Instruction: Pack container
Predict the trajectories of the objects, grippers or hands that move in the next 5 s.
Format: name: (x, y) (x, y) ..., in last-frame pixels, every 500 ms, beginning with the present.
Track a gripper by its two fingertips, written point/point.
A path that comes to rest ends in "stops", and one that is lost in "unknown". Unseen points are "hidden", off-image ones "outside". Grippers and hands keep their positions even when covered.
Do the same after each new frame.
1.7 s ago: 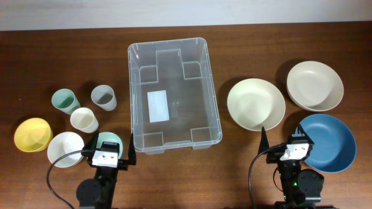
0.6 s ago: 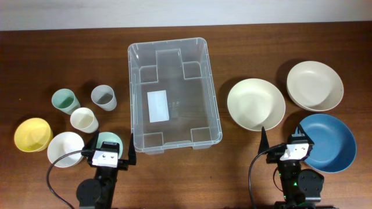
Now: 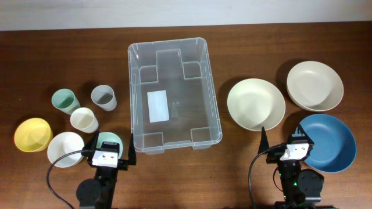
robot's left gripper: (100, 130)/(132, 134) (99, 130)/(131, 134) (93, 129)/(126, 131) (99, 130)/(130, 132) (98, 110)/(129, 110) (97, 103)/(129, 103) stops
robot's right gripper: (264, 128)/(295, 126) (264, 128)/(295, 126) (264, 127)/(294, 126) (264, 127)/(294, 129) (266, 119)/(297, 123) (274, 104)/(301, 113) (265, 107)/(289, 116) (269, 112)/(281, 116) stops

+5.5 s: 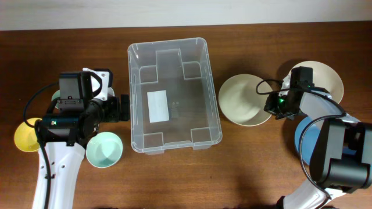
cream bowl: (246, 100) (246, 88) (251, 58) (212, 65) (182, 72) (172, 76) (175, 83) (177, 86) stops
robot's left gripper: (97, 102)/(129, 102) (97, 102)/(129, 102) (97, 102)/(129, 102) (96, 102)/(128, 102) (75, 100)/(109, 96) (71, 100)/(105, 96) stops
robot's right gripper: (267, 109)/(267, 109) (266, 99)/(266, 99) (286, 59)/(286, 59) (229, 56)/(229, 56) (205, 58)/(205, 58) (192, 63)/(192, 63) (188, 64)/(194, 61) (187, 59)/(209, 49) (276, 59)/(307, 62) (280, 78)/(307, 81) (285, 85)/(310, 90)

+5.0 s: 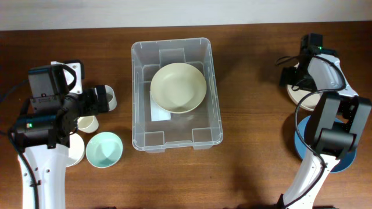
beige bowl: (315, 86) (317, 86) (319, 87) (322, 87) (325, 92) (329, 79) (283, 39) (213, 35) (178, 62) (178, 86) (178, 87)
robot's right gripper: (285, 85)/(310, 90) (285, 86)/(309, 91) (289, 90)/(303, 93) (292, 89)/(299, 90) (297, 86)/(297, 86) (301, 77)/(301, 77) (262, 37)/(262, 37) (182, 76)/(182, 76) (176, 92)/(176, 92) (175, 99)/(175, 88) (201, 63)/(213, 50)

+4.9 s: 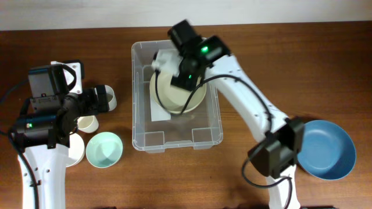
blue bowl: (325, 150) (325, 150) (325, 150) (325, 150) (314, 128) (294, 89) (274, 49) (246, 39) (210, 55) (179, 72) (177, 86)
robot's right gripper: (180, 81)/(185, 66) (294, 64)/(323, 80) (305, 104)/(323, 125) (294, 121)/(308, 141) (300, 129)/(300, 130) (301, 129)/(301, 129) (277, 55)/(277, 55) (192, 66)/(192, 66) (184, 94)/(184, 94) (179, 97)/(180, 90) (181, 84)/(185, 72)

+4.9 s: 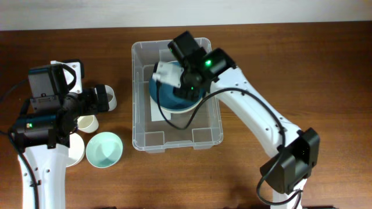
robot's left gripper: (69, 97)/(104, 92) (70, 97)/(104, 93) (84, 99)/(116, 97) (94, 86)/(124, 84) (81, 88)/(111, 84) (82, 90)/(111, 86) (86, 96)/(113, 91) (88, 95)/(110, 91) (86, 96)/(112, 91) (86, 97)/(113, 92) (82, 90)/(110, 85)
robot's right gripper: (179, 92)/(181, 82) (257, 51)/(286, 53) (300, 75)/(331, 89) (271, 100)/(306, 105) (258, 120)/(289, 123) (259, 120)/(290, 122) (259, 120)/(290, 123) (259, 120)/(290, 123) stops

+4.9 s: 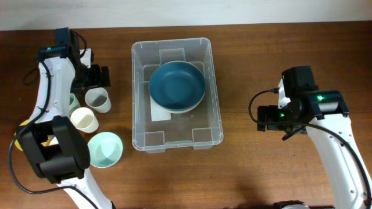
grey cup: (98, 100) (98, 100) (98, 100) (99, 98) (100, 71) (141, 71) (162, 91) (182, 110) (194, 124) (194, 127) (194, 127)
robot's left gripper: (82, 89)/(109, 84) (92, 92)/(119, 87) (102, 101)/(124, 98) (111, 99)/(112, 99) (113, 72)/(113, 72) (153, 76)/(153, 77) (146, 111)/(147, 111) (193, 116)/(194, 116) (206, 124)/(206, 124) (201, 128)/(214, 128) (202, 119)/(216, 120)
robot's right gripper: (260, 123)/(291, 126) (261, 123)/(292, 125) (261, 124)/(292, 126) (261, 124)/(292, 126) (263, 121)/(295, 124) (300, 110)/(330, 126) stops

